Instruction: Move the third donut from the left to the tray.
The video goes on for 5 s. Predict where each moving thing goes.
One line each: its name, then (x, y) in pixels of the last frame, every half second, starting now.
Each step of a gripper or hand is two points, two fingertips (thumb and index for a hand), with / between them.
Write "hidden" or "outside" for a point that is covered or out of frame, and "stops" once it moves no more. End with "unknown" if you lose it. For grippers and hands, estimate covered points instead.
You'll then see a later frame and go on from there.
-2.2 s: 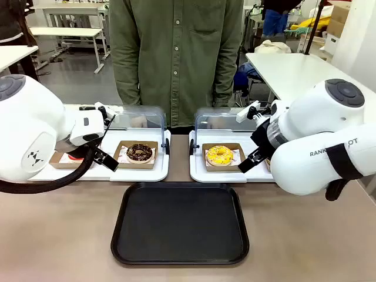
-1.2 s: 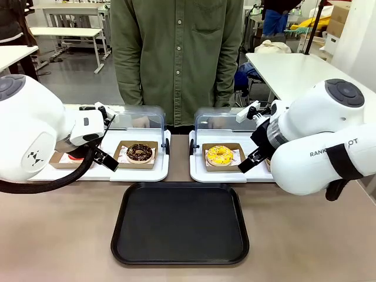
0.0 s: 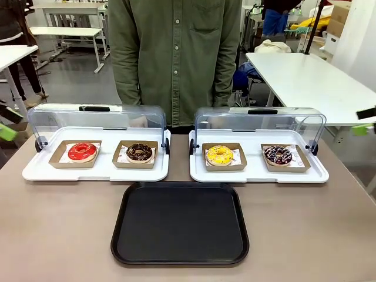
hand on the left: (146, 126)/(142, 133) (146, 126)/(142, 133) (146, 126)/(142, 133) (145, 126)/(141, 133) (145, 126)/(141, 133) (145, 126)/(141, 133) (145, 126)/(141, 133) (146, 126)/(142, 133) (146, 127)/(141, 133) (143, 127)/(138, 133) (134, 126)/(130, 133)
hand on the right: (210, 127)/(214, 133) (210, 127)/(214, 133) (209, 127)/(213, 133) (209, 127)/(213, 133) (209, 127)/(213, 133) (209, 127)/(213, 133) (209, 127)/(213, 133) (210, 127)/(214, 133) (217, 98)/(218, 111) (219, 86)/(221, 102) (215, 97)/(220, 113)
robot's left gripper: (15, 139)/(23, 123) outside outside/(1, 114) stops
robot's right gripper: (361, 116)/(357, 129) outside outside stops

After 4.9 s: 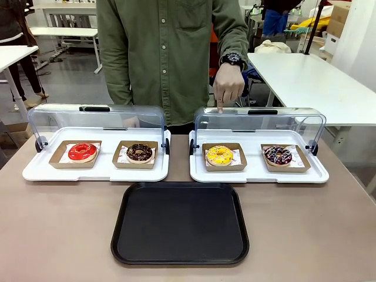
hand on the left: (138, 126)/(133, 133) (119, 126)/(115, 133) (126, 126)/(120, 132) (142, 126)/(137, 132) (145, 126)/(141, 132) stops
robot's right gripper: outside outside outside (375, 108)/(372, 126) (311, 106)/(303, 129) (266, 135)/(262, 161) (264, 139)/(261, 164) (260, 140)/(258, 166) (253, 144)/(255, 169) (243, 144)/(245, 166) (241, 147)/(243, 169)

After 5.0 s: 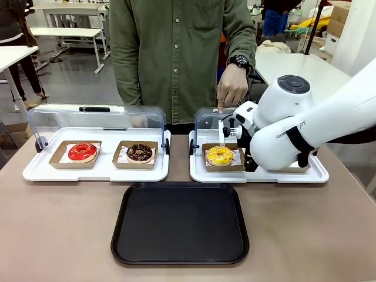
yellow donut in paper box: (223, 157) (223, 157) (223, 157) (224, 154) (225, 153) (224, 153) (225, 150) (223, 149) (208, 165) (192, 181) (179, 195)
hand on the right: (218, 98)/(220, 113) (219, 98)/(220, 113) (219, 98)/(220, 113) (219, 99)/(220, 113) (219, 99)/(220, 113) (203, 105)/(206, 113) (208, 126)/(212, 133) stops
robot's right gripper: (241, 147)/(243, 169) (239, 151)/(241, 172) (240, 162)/(240, 167) (239, 164)/(240, 169) (240, 167)/(240, 167) (238, 167)/(238, 167) (241, 162)/(241, 162) (239, 167)/(239, 168) (226, 176)/(226, 177) (208, 195)/(208, 196) (199, 217)/(199, 218)

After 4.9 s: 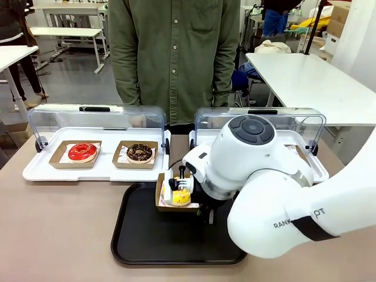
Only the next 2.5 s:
yellow donut in paper box: (179, 193) (176, 203) (175, 207) stops
robot's right gripper: (200, 212)/(200, 213) (195, 227)/(195, 228) (195, 217)/(196, 239) (193, 211)/(194, 240) (197, 195)/(198, 229) (198, 197)/(200, 230)

